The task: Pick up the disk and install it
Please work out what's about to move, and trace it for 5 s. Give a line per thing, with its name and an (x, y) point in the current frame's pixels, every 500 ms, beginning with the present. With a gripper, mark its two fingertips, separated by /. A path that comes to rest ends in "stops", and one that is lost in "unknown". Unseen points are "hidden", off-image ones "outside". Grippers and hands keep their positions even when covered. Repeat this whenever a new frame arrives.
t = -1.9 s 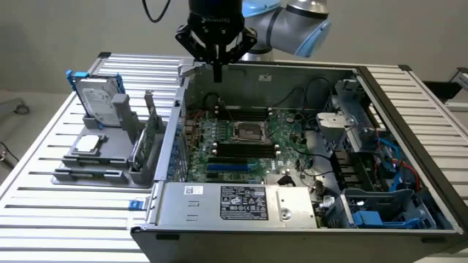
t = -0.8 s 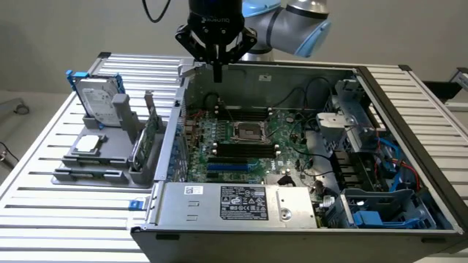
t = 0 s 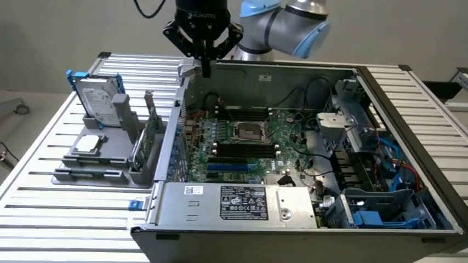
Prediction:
gripper: (207, 76)/(207, 76) (196, 73)/(195, 73) (183, 71)/(183, 71) (171, 70)/(170, 70) (158, 68)/(158, 68) (147, 66)/(146, 66) (135, 65)/(135, 65) (124, 63)/(124, 63) (113, 61)/(113, 61) (104, 60)/(103, 60) (100, 61)/(100, 61)

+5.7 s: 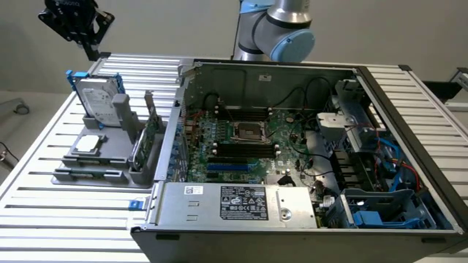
gripper: (96, 60)/(95, 60) (93, 58)/(93, 58) (87, 56)/(87, 56) (87, 56)/(86, 56) (87, 56)/(86, 56) (87, 56)/(86, 56) (87, 56)/(86, 56) stops

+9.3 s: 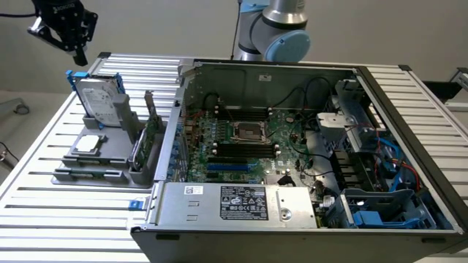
gripper: (83, 65)/(82, 65) (83, 66)/(83, 66) (84, 66)/(84, 66) (85, 66)/(84, 66) (85, 66)/(85, 67) (86, 66)/(86, 67) (86, 66)/(86, 66) (84, 65)/(83, 67) (85, 62)/(79, 70) (81, 61)/(73, 72) (80, 64)/(72, 76)

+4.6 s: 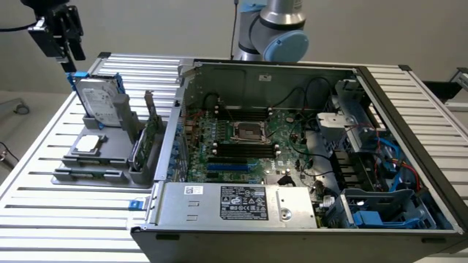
gripper: (81, 61)/(73, 73) (80, 65)/(73, 76) (82, 68)/(75, 79) (85, 70)/(78, 82) (88, 72)/(81, 83) (87, 75)/(81, 86) (88, 77)/(82, 89) (88, 81)/(82, 92) (89, 84)/(84, 95) stops

